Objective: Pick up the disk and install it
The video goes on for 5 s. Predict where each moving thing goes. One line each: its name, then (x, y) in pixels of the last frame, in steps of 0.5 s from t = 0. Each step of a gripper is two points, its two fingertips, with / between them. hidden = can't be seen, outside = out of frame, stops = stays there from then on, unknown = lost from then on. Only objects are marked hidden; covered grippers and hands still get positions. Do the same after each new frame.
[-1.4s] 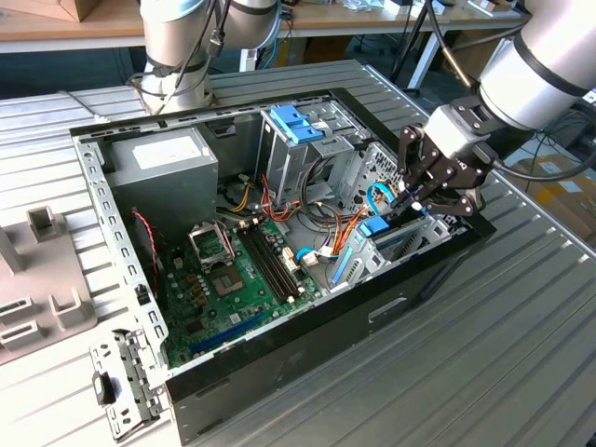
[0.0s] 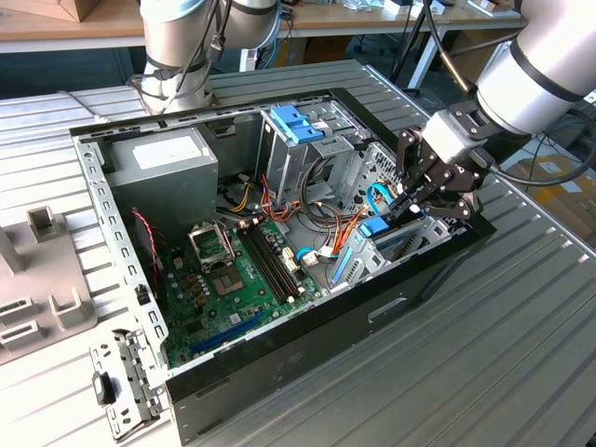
gripper: (400, 206)/(403, 210) (397, 202)/(406, 214) (399, 199)/(408, 211) (400, 194)/(410, 206) (402, 197)/(405, 202) (403, 201)/(403, 201) (402, 204)/(402, 204) (402, 204)/(402, 204) (404, 200)/(405, 201) (409, 197)/(409, 197) (417, 189)/(418, 190)

